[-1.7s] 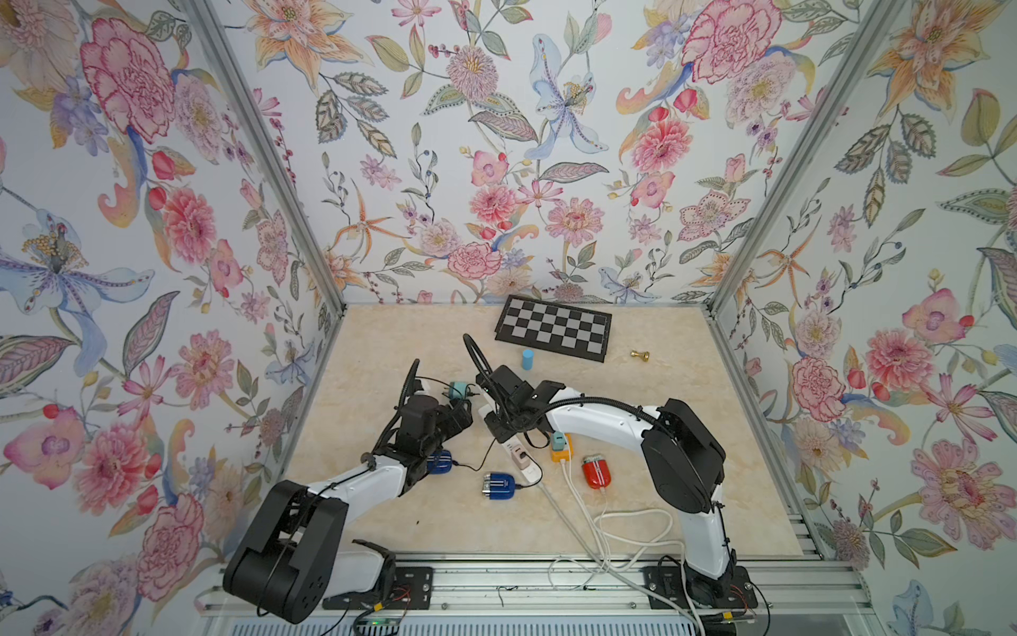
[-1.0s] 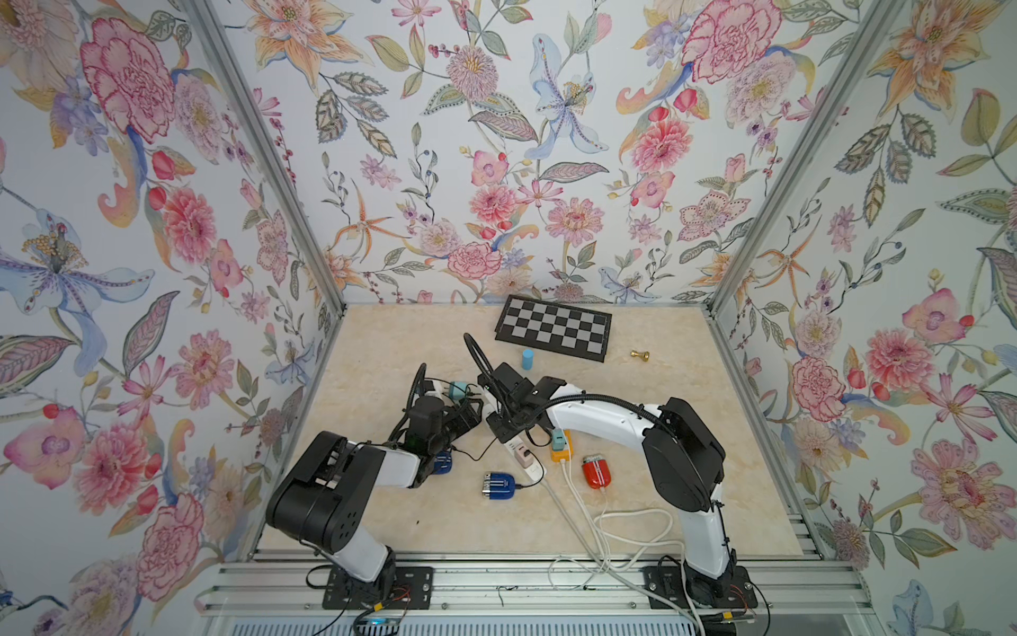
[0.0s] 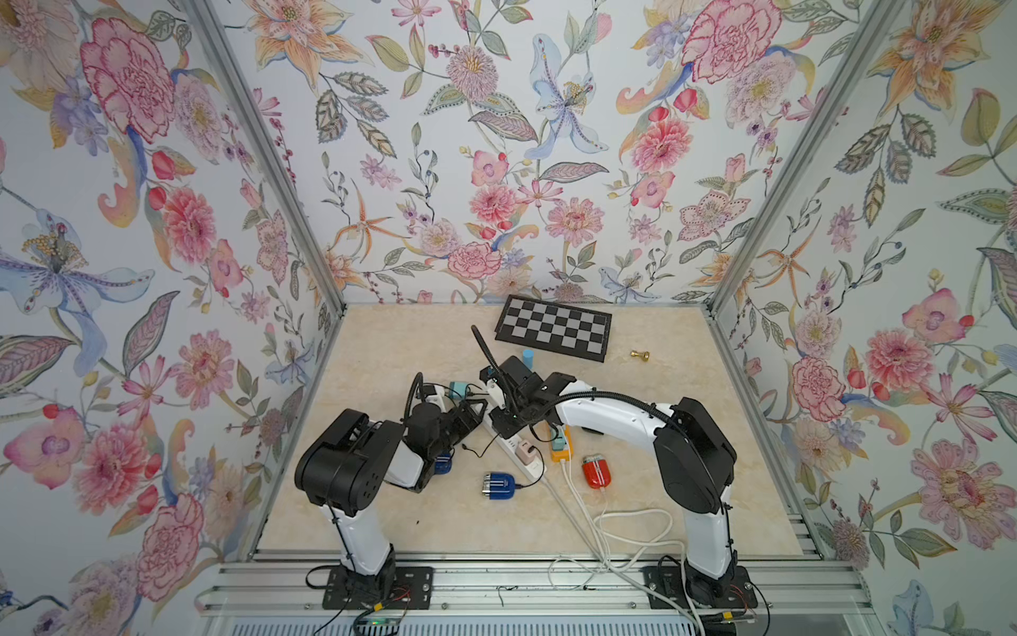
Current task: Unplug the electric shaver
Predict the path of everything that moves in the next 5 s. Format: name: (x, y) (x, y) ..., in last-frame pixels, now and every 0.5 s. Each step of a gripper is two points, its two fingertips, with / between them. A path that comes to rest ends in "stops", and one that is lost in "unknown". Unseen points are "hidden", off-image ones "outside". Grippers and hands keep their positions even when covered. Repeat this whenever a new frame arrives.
teal charger with black cable: hidden hidden hidden hidden (499, 428) hidden hidden hidden (505, 423) (507, 421) (515, 413)
robot's left gripper: (471, 417)/(486, 402) (475, 418)/(485, 408) (477, 414)/(484, 407) (477, 411)/(482, 405) (479, 409)/(484, 403) (480, 406)/(485, 400) (484, 401)/(489, 396) stops

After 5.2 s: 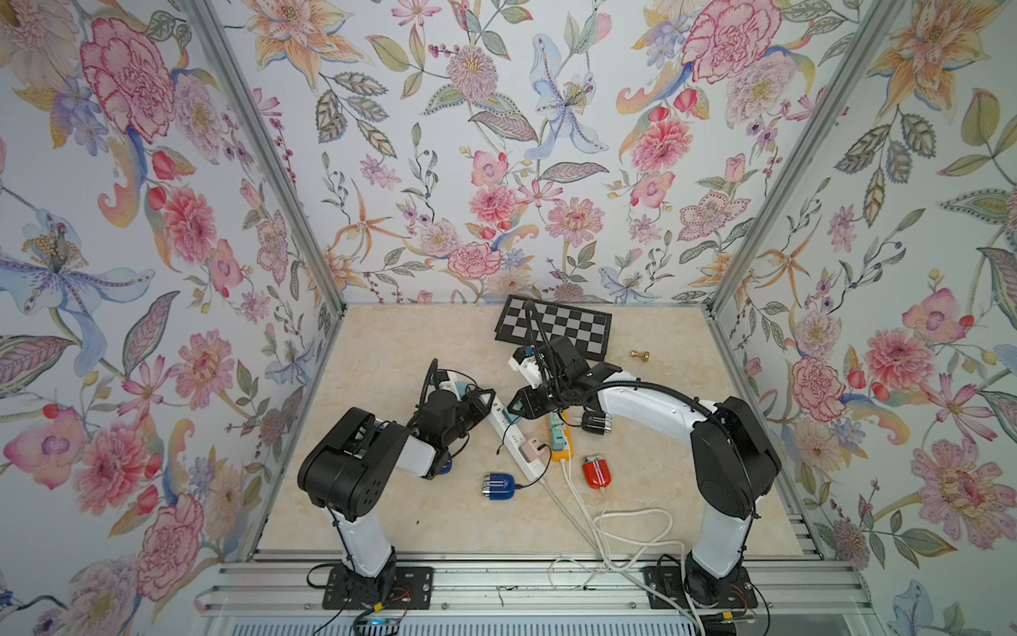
teal charger with black cable: (518, 410) hidden hidden hidden hidden (466, 452) hidden hidden hidden (467, 437) hidden
robot's left gripper: (489, 397)/(494, 393) (493, 397)/(499, 392) (498, 398)/(504, 392) (489, 400)/(503, 392) (467, 396)/(492, 387) (406, 374)/(437, 360) (395, 380)/(428, 366) (391, 383)/(425, 370) (388, 386)/(423, 373) (401, 392)/(433, 378) (462, 424)/(490, 412)
robot's right gripper: (508, 409)/(516, 406) (496, 407)/(504, 401) (507, 408)/(514, 401) (508, 417)/(516, 409) (503, 424)/(510, 416) (468, 448)/(474, 441) (458, 442)/(466, 435) (446, 437)/(458, 423) (453, 446)/(469, 422) (463, 443)/(477, 415) (522, 442)/(537, 418)

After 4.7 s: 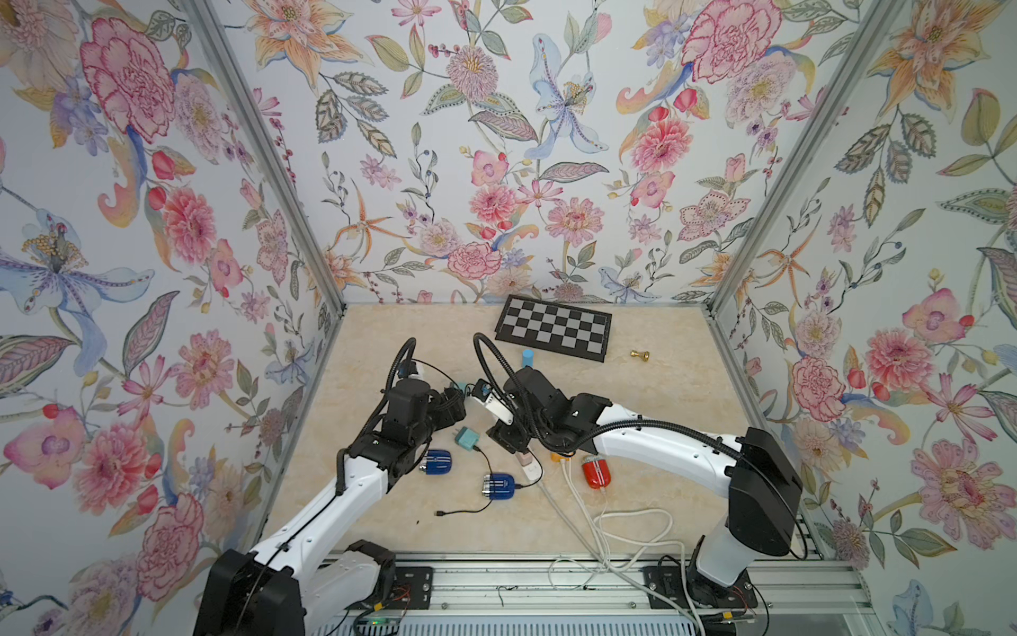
robot's left gripper: (431, 404)/(461, 393) (479, 428)/(505, 416) (494, 449)/(517, 437) (477, 462)/(503, 452) (459, 453)/(487, 441) (454, 454)/(479, 439) (450, 459)/(471, 441) (448, 461)/(469, 441) (451, 467)/(470, 446) (456, 461)/(474, 441) (475, 460)/(492, 443)
robot's right gripper: (488, 434)/(503, 407) (529, 448)/(544, 424) (540, 453)/(555, 429) (526, 474)/(538, 445) (515, 511)/(519, 477) (490, 512)/(491, 476) (503, 508)/(504, 473) (505, 510)/(505, 479) (501, 507)/(501, 480) (496, 497)/(498, 471) (496, 483)/(499, 459)

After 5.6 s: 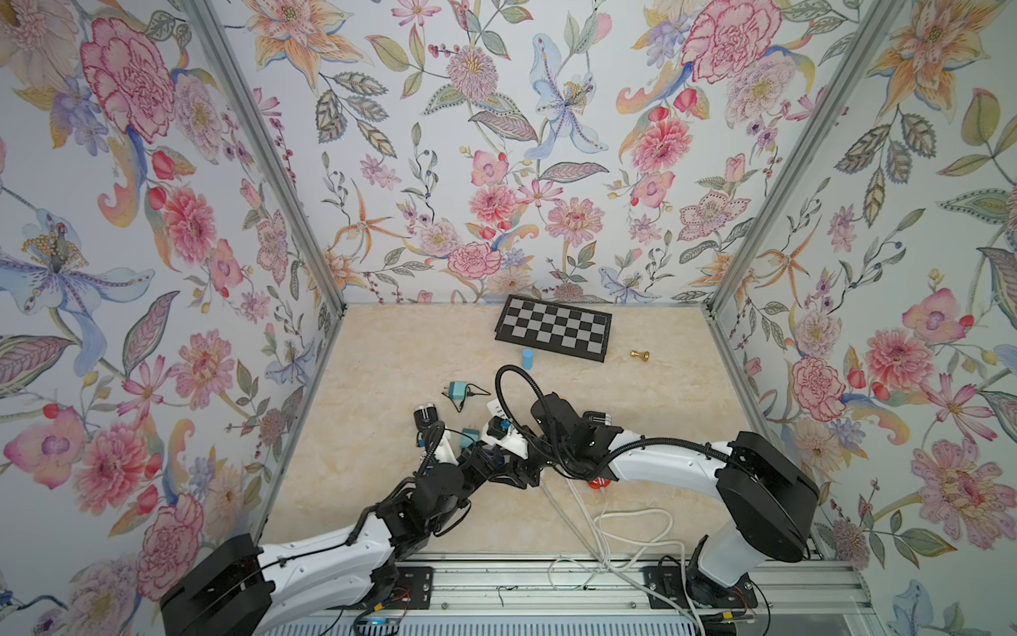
robot's right gripper: (488, 477)/(492, 454) (486, 474)/(490, 451) (500, 473)/(508, 442) (508, 485)/(515, 455) (503, 469)/(510, 450) (501, 465)/(503, 458) (500, 460)/(501, 457) (502, 459)/(503, 456) (508, 458)/(509, 455) (509, 458)/(510, 455) (517, 455)/(518, 453)

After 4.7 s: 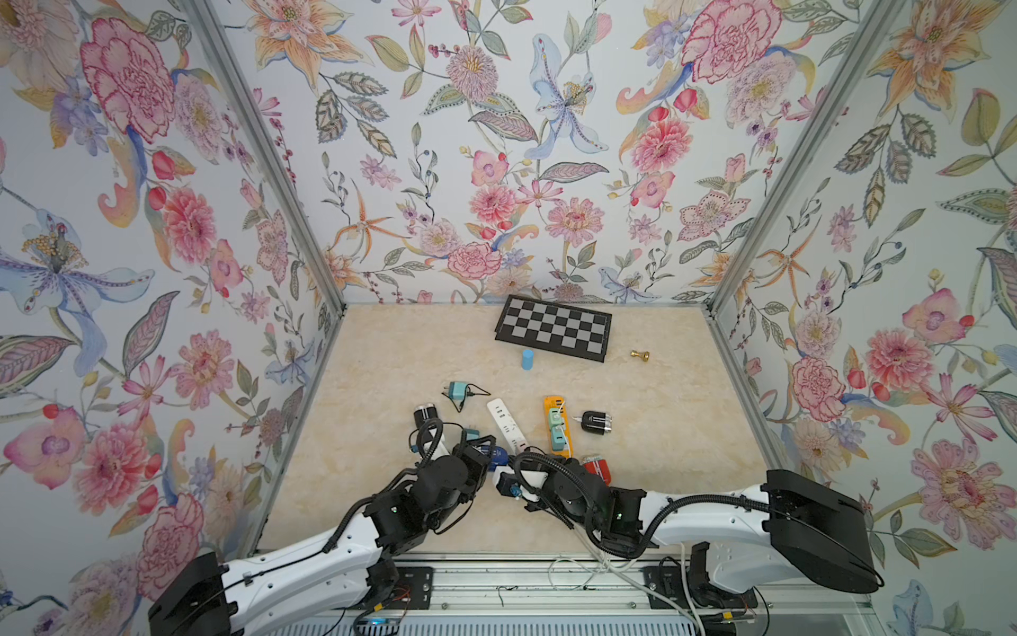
blue electric shaver: (493, 456) (486, 460) (478, 472) (480, 479) (491, 482) (507, 479) stops
robot's left gripper: (489, 449)/(493, 438) (481, 451)/(485, 440) (473, 463)/(479, 454) (478, 471)/(486, 464) (490, 473)/(497, 467) (503, 467)/(514, 459) (492, 470)/(516, 459) (454, 440)/(480, 427) (456, 426)/(483, 415) (472, 418)/(497, 409) (479, 411)/(500, 403)
robot's right gripper: (510, 459)/(511, 457) (527, 450)/(528, 448) (520, 473)/(520, 471) (522, 503)/(523, 492) (514, 496)/(522, 464) (533, 441)/(554, 414) (527, 449)/(547, 425) (509, 451)/(530, 431) (519, 452)/(536, 439) stops

